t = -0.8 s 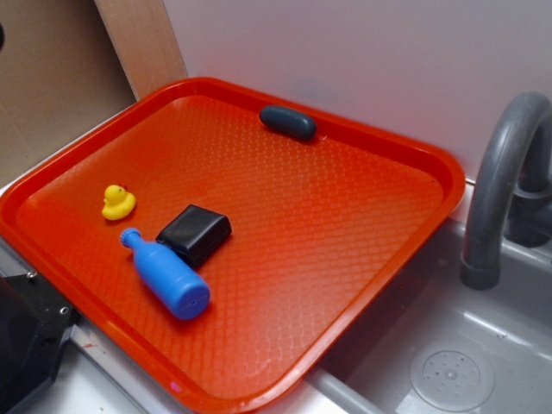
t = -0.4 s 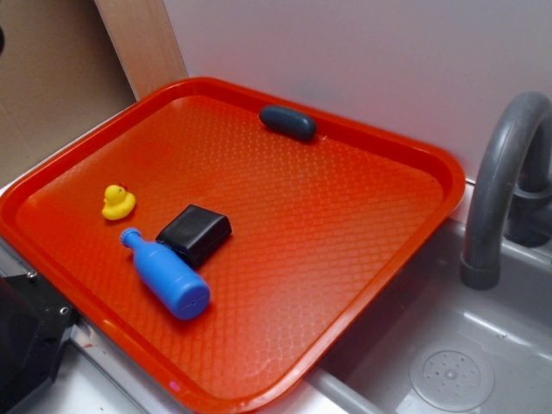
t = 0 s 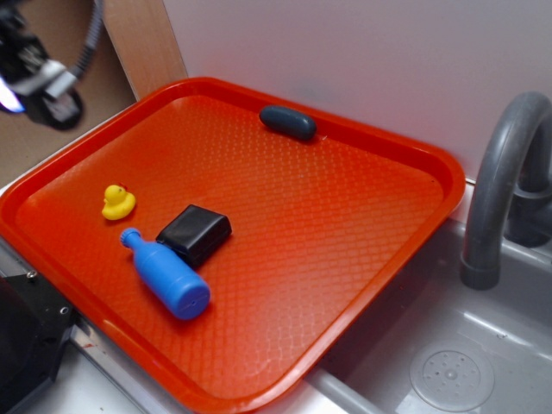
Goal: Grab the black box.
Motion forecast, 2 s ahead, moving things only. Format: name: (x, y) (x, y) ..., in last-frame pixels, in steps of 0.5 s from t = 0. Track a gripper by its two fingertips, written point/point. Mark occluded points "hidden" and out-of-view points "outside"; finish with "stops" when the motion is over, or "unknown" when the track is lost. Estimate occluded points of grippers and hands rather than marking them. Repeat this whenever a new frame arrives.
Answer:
black box: (194, 235) (194, 236) (192, 237) (180, 232) (151, 170)
blue plastic bottle: (168, 276) (168, 276) (168, 278) (155, 289) (138, 308)
robot's right gripper: (26, 104)/(65, 117) (141, 163)/(189, 171) (175, 224)/(223, 243) (183, 256)/(229, 283) (153, 182)/(186, 210)

